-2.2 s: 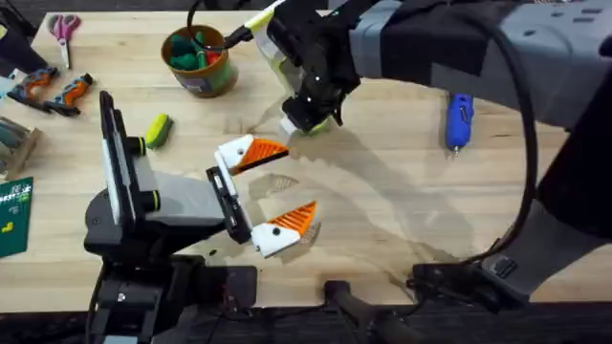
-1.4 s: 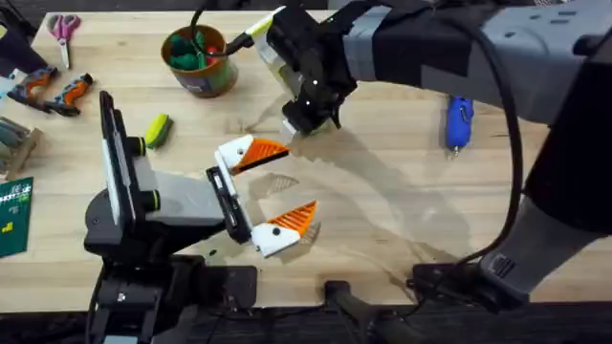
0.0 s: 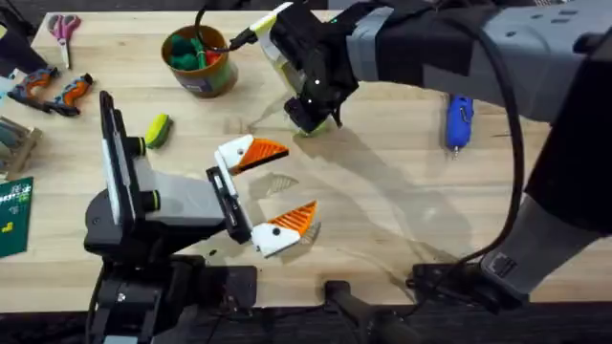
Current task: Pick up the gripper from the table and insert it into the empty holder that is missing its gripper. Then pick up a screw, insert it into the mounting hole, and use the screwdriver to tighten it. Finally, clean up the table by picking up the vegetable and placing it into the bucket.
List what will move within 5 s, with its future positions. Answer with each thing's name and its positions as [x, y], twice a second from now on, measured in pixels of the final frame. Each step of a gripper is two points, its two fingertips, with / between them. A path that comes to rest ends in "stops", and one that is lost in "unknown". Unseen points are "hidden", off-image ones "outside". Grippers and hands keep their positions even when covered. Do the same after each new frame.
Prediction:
right gripper: [310, 112]/[314, 109] [312, 102]/[316, 99] [299, 80]/[303, 77] [287, 119]/[291, 116] [264, 140]/[269, 137] [237, 158]/[242, 155] [234, 159]/[239, 156] [237, 159]/[242, 156] [237, 154]/[242, 151] stops

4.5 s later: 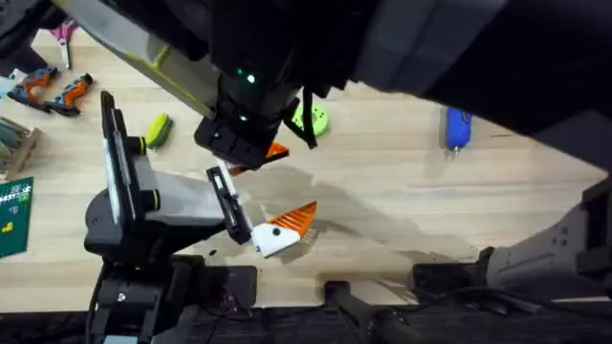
small black screw: hidden hidden hidden hidden hidden hidden hidden hidden hidden [244, 156] [252, 179]
left gripper: [289, 151]/[317, 201] [289, 151]/[317, 201] [289, 151]/[317, 201] [289, 151]/[317, 201] [289, 151]/[317, 201] [289, 151]/[317, 201] [290, 151]/[318, 203] [290, 151]/[318, 203] [290, 151]/[318, 203] [292, 155]/[315, 198] [301, 174]/[302, 176]
right gripper: [238, 154]/[243, 151] [238, 153]/[243, 151] [238, 153]/[243, 150] [238, 153]/[243, 150] [238, 153]/[243, 150] [238, 153]/[243, 150] [235, 164]/[250, 148] [229, 175]/[264, 141] [267, 144]/[323, 113] [357, 91]/[440, 68] [437, 78]/[535, 73]

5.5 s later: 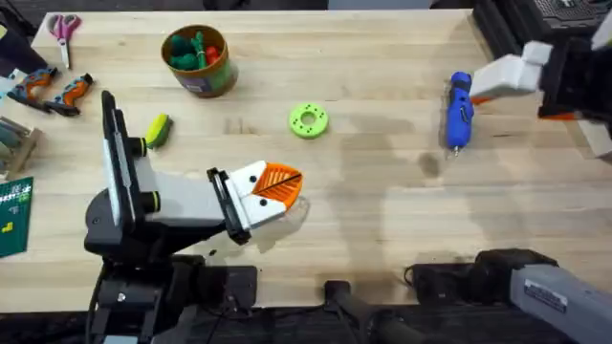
blue electric screwdriver: [460, 112] [460, 112] [460, 112] [460, 112] [460, 112] [484, 98] [525, 73] [489, 76] [441, 64] [399, 62] [346, 59]
right gripper: [471, 101]/[541, 116] [459, 77]/[514, 88] [437, 97]/[481, 103] [435, 102]/[481, 111] [449, 103]/[474, 109] [471, 84]/[500, 93] [506, 54]/[540, 55] [472, 64]/[499, 60] [425, 59]/[448, 42] [378, 81]/[402, 40] [322, 97]/[355, 29]

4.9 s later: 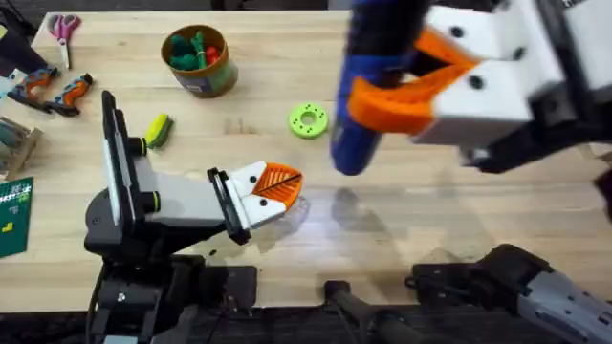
blue electric screwdriver: [375, 59] [231, 59] [215, 75] [205, 86] [206, 91] [205, 92] [205, 93] [202, 85] [199, 38] [305, 19] [361, 33]
right gripper: [350, 97]/[384, 31] [208, 94]/[235, 22] [197, 107]/[220, 45] [191, 116]/[211, 60] [192, 118]/[210, 63] [192, 120]/[210, 65] [192, 121]/[210, 66] [189, 116]/[207, 58] [161, 34]/[188, 13] [278, 24]/[298, 3] [349, 49]/[358, 24]

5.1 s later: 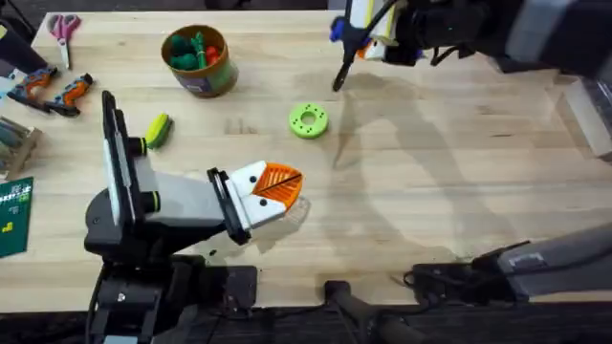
blue electric screwdriver: [368, 36] [380, 57] [384, 66] stops
small black screw: [252, 179] [252, 179] [250, 173] [246, 162] [205, 139] [118, 110] hidden hidden hidden hidden hidden
left gripper: [301, 174]/[302, 176] [301, 174]/[302, 176] [298, 169]/[305, 182] [294, 161]/[311, 192] [256, 133]/[296, 172] [178, 97]/[245, 104] [160, 95]/[229, 108] [142, 97]/[211, 115] [127, 115]/[188, 128] [127, 123]/[185, 136] [136, 126]/[186, 138]
right gripper: [359, 54]/[366, 29] [368, 73]/[372, 48] [368, 87]/[376, 54] [361, 96]/[379, 51] [387, 82]/[419, 55] [426, 71]/[488, 57] [426, 74]/[488, 62] stops

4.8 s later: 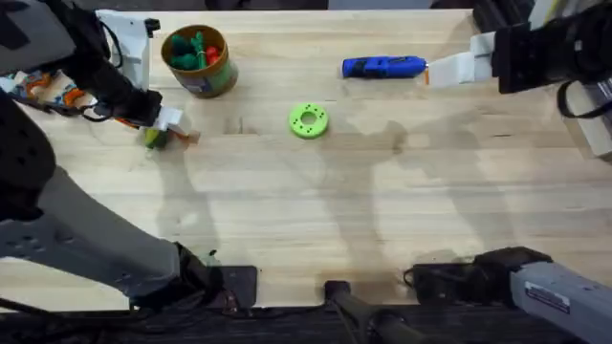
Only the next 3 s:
yellow and green toy corn: [159, 131] [159, 131] [159, 131] [176, 83] [181, 34] [202, 41] [211, 45]
left gripper: [132, 125]/[189, 140] [142, 126]/[182, 137] [153, 124]/[173, 133] [170, 76]/[188, 86] [177, 26]/[196, 35] [179, 31]/[218, 40] [164, 26]/[216, 34]

